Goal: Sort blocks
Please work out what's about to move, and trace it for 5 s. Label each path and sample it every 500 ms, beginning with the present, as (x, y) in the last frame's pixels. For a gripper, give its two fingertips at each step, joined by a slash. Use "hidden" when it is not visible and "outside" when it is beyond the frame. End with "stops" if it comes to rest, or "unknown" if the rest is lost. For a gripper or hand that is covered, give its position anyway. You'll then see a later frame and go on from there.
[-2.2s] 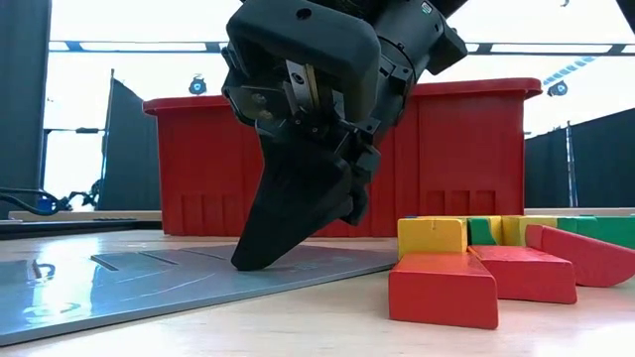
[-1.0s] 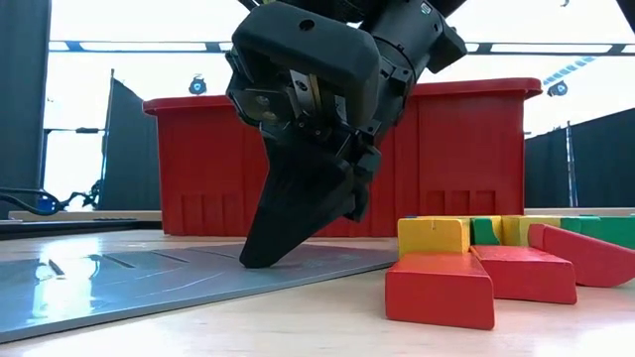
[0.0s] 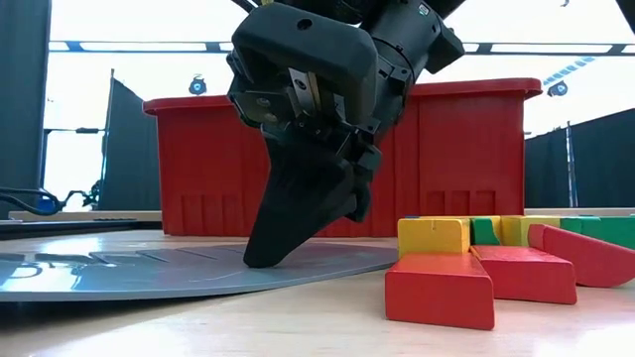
gray slotted divider: (149, 270) (149, 267) (104, 196) (110, 147) (145, 113) (204, 82) (259, 61) (223, 60) (228, 34) (235, 11) (242, 7)
right gripper: (250, 266)/(246, 260) (248, 267)/(244, 261) (184, 107)/(179, 98) (197, 20)/(192, 10) outside outside outside outside outside outside outside

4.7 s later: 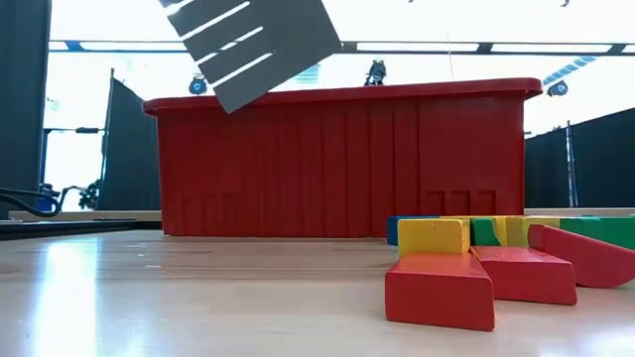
gray slotted divider: (233, 5) (248, 8) (248, 8) (249, 8) (249, 8) (250, 8) (250, 8) (250, 8) (251, 8) (259, 7) (276, 6)

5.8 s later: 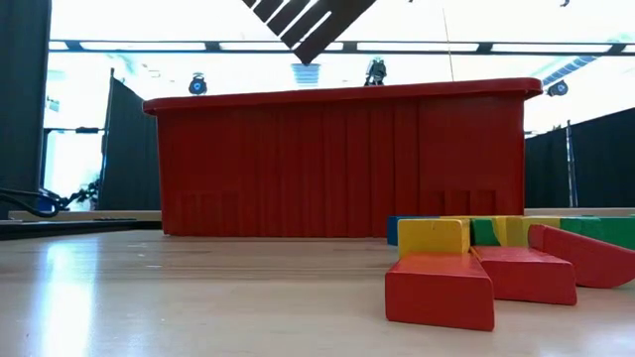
gray slotted divider: (303, 5) (310, 6) (347, 19) (405, 39) (422, 49) (411, 52) (425, 54) (437, 54) (429, 64) (412, 75) (395, 71)
right gripper: outside outside outside (389, 1)/(393, 1) (387, 1)/(391, 1) (383, 1)/(387, 1) (391, 8)/(395, 7) (402, 9)/(406, 8) outside outside outside

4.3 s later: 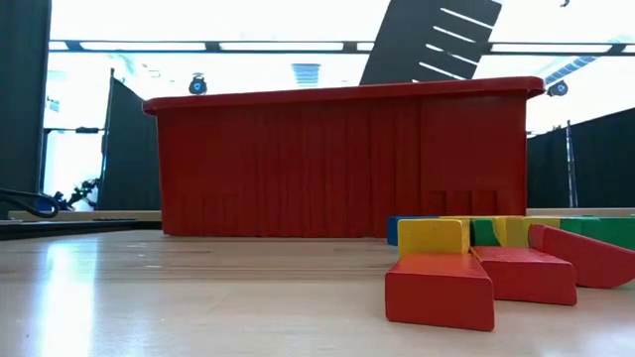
gray slotted divider: (419, 76) (402, 73) (381, 74) (372, 76) stops
left gripper: outside outside outside outside outside outside outside outside outside (231, 40)/(237, 23) (235, 50)/(243, 36)
right gripper: outside outside outside outside outside outside (446, 18)/(440, 7) (456, 26)/(451, 17) (459, 32)/(454, 24) (468, 33)/(464, 26) (475, 35)/(471, 29)

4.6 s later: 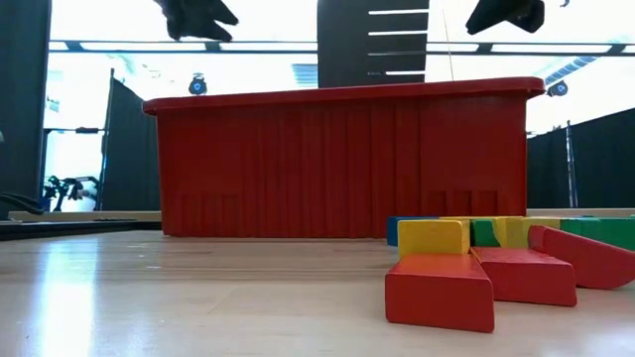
left gripper: (231, 40)/(237, 23) (236, 52)/(245, 40) (240, 65)/(252, 57) (244, 77)/(260, 73) (249, 96)/(266, 93) (251, 107)/(269, 104) (249, 107)/(268, 105) (246, 109)/(266, 107) (243, 118)/(262, 116) (236, 123)/(254, 121) (228, 124)/(245, 122)
right gripper: (470, 33)/(466, 26) (476, 36)/(473, 29) (482, 39)/(479, 33) (487, 42)/(485, 37) (482, 38)/(480, 34) (483, 42)/(482, 38) (491, 57)/(494, 53) (498, 72)/(504, 69) (497, 90)/(504, 84) (493, 101)/(501, 94) (493, 103)/(500, 97)

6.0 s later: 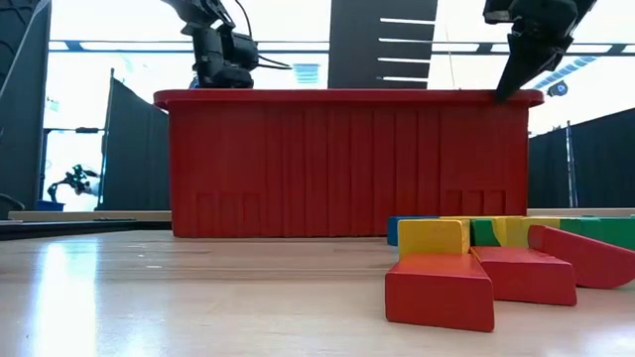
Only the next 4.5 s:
gray slotted divider: (379, 81) (375, 80) (359, 71) (341, 60) (343, 63) (346, 65) (348, 65) (349, 63) (360, 63) (368, 64)
red plastic bin: (349, 163) (342, 160) (322, 153) (300, 145) (302, 147) (304, 149) (307, 149) (309, 148) (320, 147) (327, 146)
left gripper: (214, 120)/(228, 118) (192, 111)/(205, 109) (158, 100)/(171, 98) (144, 92)/(157, 89) (169, 94)/(184, 91) (193, 96)/(210, 92) (213, 99)/(231, 95) (225, 103)/(242, 99) (221, 104)/(238, 100) (216, 104)/(233, 100)
right gripper: (499, 100)/(503, 95) (498, 98)/(502, 93) (497, 96)/(501, 92) (495, 92)/(498, 88) (494, 83)/(495, 79) (492, 74)/(491, 69) (493, 69)/(491, 64) (499, 69)/(497, 64) (520, 83)/(517, 79) (529, 92)/(526, 88)

